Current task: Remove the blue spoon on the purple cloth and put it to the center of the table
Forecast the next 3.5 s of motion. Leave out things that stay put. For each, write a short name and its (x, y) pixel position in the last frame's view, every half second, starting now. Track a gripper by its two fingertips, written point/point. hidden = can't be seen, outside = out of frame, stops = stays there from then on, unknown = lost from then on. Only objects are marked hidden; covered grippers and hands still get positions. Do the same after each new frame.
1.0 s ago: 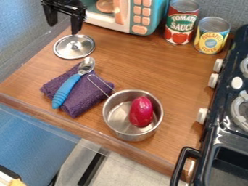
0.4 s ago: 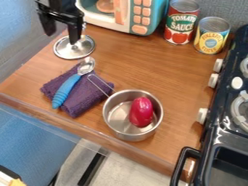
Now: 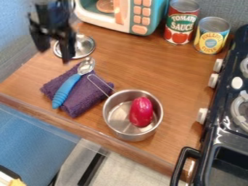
blue-handled metal spoon: (73, 82) (73, 82) (72, 82) (70, 79) (69, 73) (108, 39) (134, 47) (147, 54)
black robot gripper: (43, 51)/(66, 62) (44, 76)/(66, 90) (46, 83)/(67, 96) (50, 85)/(65, 95) (54, 80)/(65, 86) (94, 48)/(107, 54) (122, 58)/(134, 64) (135, 65)/(147, 70)

